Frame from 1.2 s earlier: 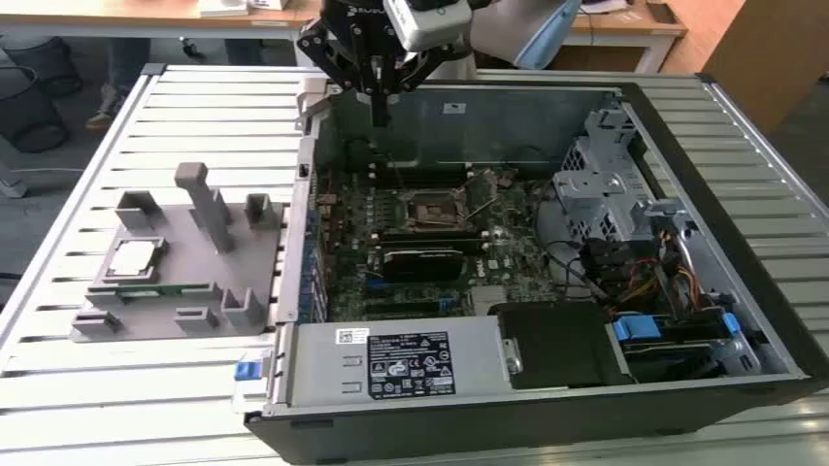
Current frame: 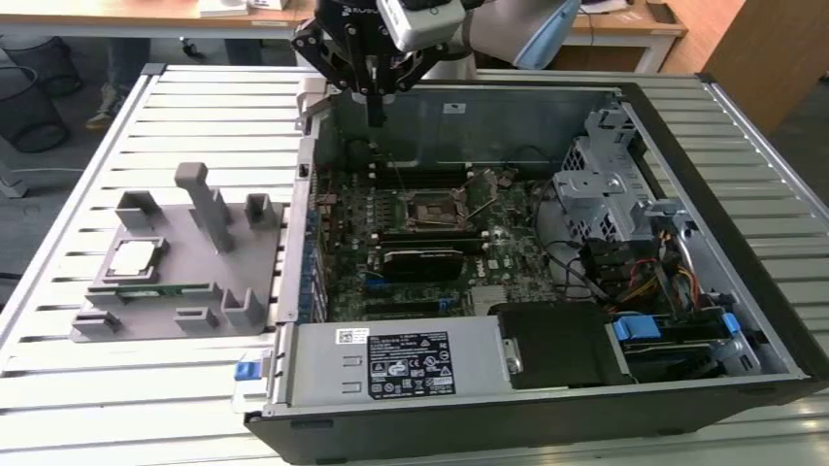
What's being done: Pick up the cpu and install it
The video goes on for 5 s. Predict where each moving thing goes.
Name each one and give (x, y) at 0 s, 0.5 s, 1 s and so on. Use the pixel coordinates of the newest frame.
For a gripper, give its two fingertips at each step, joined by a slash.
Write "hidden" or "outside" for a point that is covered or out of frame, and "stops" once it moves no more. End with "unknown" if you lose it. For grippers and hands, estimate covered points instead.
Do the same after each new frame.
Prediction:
gripper: (378, 127)/(377, 127) (369, 127)/(369, 127) (362, 127)/(362, 127) (356, 127)/(355, 127) (349, 127)/(349, 127) (343, 127)/(343, 127) (337, 127)/(337, 127) (330, 127)/(329, 127) (323, 127)/(322, 127) (315, 127)/(315, 127) (308, 127)/(308, 127)

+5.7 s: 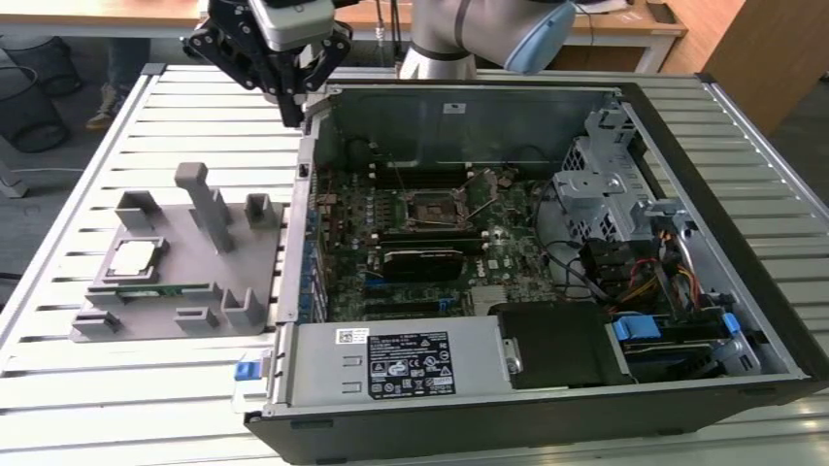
gripper: (298, 127)/(297, 127) (289, 127)/(288, 127) (279, 127)/(279, 127) (266, 130)/(265, 130) (252, 137)/(252, 137) (239, 139)/(238, 139) (221, 140)/(220, 140) (200, 140)/(200, 140) (185, 140)/(184, 139) (171, 142)/(171, 142) (156, 147)/(156, 147)

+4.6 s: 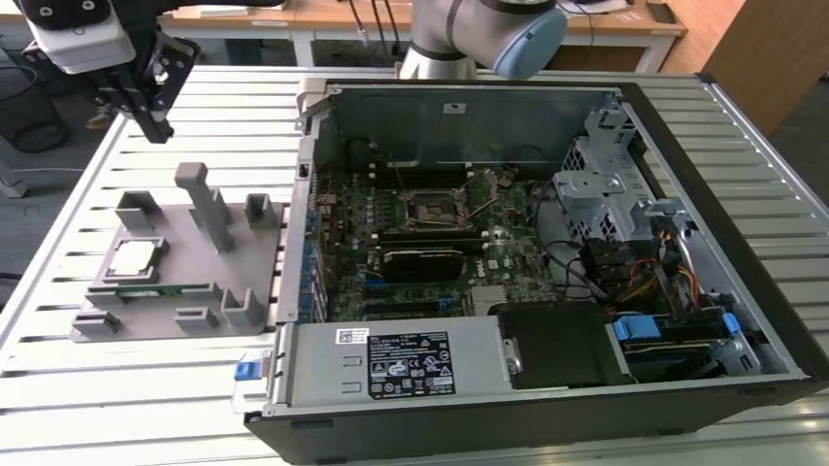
gripper: (168, 142)/(167, 142) (153, 149)/(153, 149) (135, 151)/(135, 151) (115, 152)/(114, 152) (93, 152)/(93, 152) (78, 153)/(78, 153) (71, 154)/(70, 154) (64, 155)/(63, 155) (64, 156)/(63, 156) (66, 160)/(65, 160) (67, 168)/(67, 168)

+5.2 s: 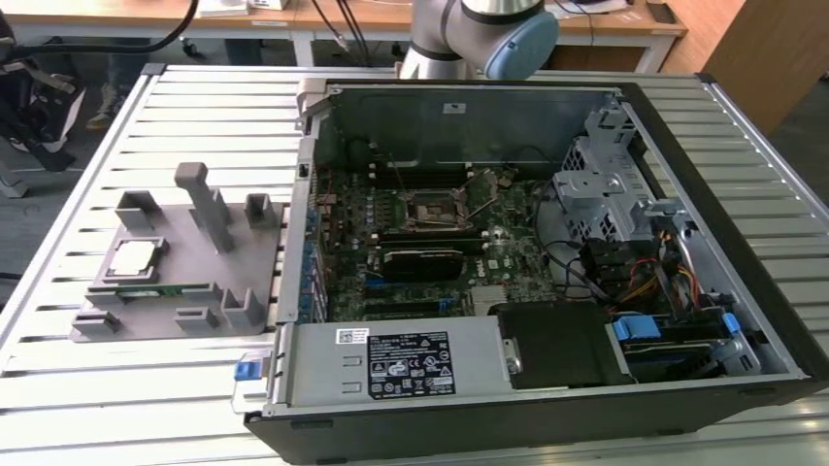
gripper: (69, 170)/(68, 170) (76, 177)/(69, 177) (91, 184)/(62, 183) (103, 189)/(55, 187) (113, 193)/(53, 192) (116, 199)/(57, 198) (118, 204)/(60, 203) (121, 209)/(64, 209) (125, 215)/(69, 214) (129, 219)/(73, 218) (131, 221)/(76, 221)

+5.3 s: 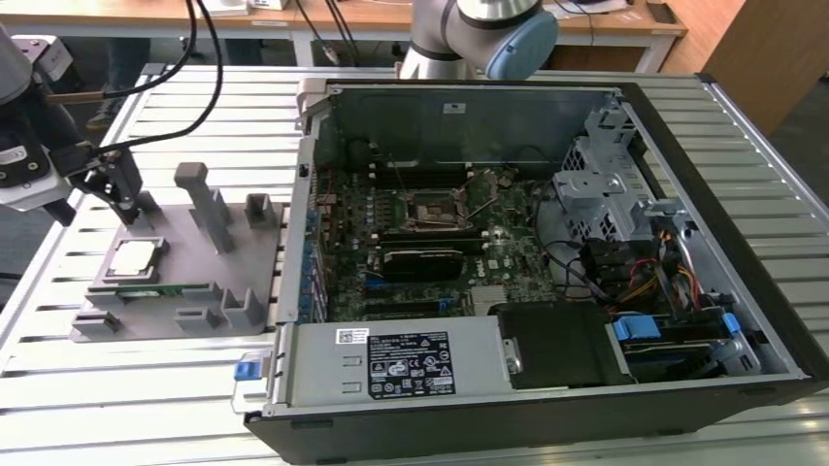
gripper: (133, 222)/(77, 223) (136, 227)/(81, 228) (138, 233)/(84, 234) (141, 240)/(88, 241) (144, 244)/(92, 245) (146, 248)/(94, 249) (149, 251)/(97, 252) (151, 254)/(99, 255) (153, 255)/(102, 256) stops

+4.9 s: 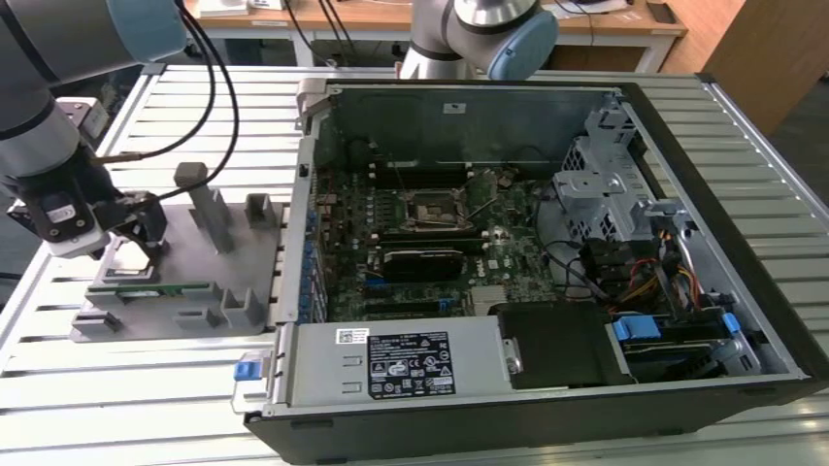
silver square CPU: (132, 256) (132, 256) (132, 256) (132, 256) (132, 256) (132, 256) (128, 251) (122, 242) (113, 232) (103, 221) (93, 208)
gripper: (155, 257)/(105, 258) (157, 259)/(107, 259) (159, 260)/(110, 260) (157, 261)/(114, 261) (156, 261)/(116, 262) (153, 261)/(117, 261) (150, 257)/(114, 257) (145, 249)/(108, 250) (137, 238)/(99, 239) (128, 227)/(89, 227) (119, 214)/(78, 214)

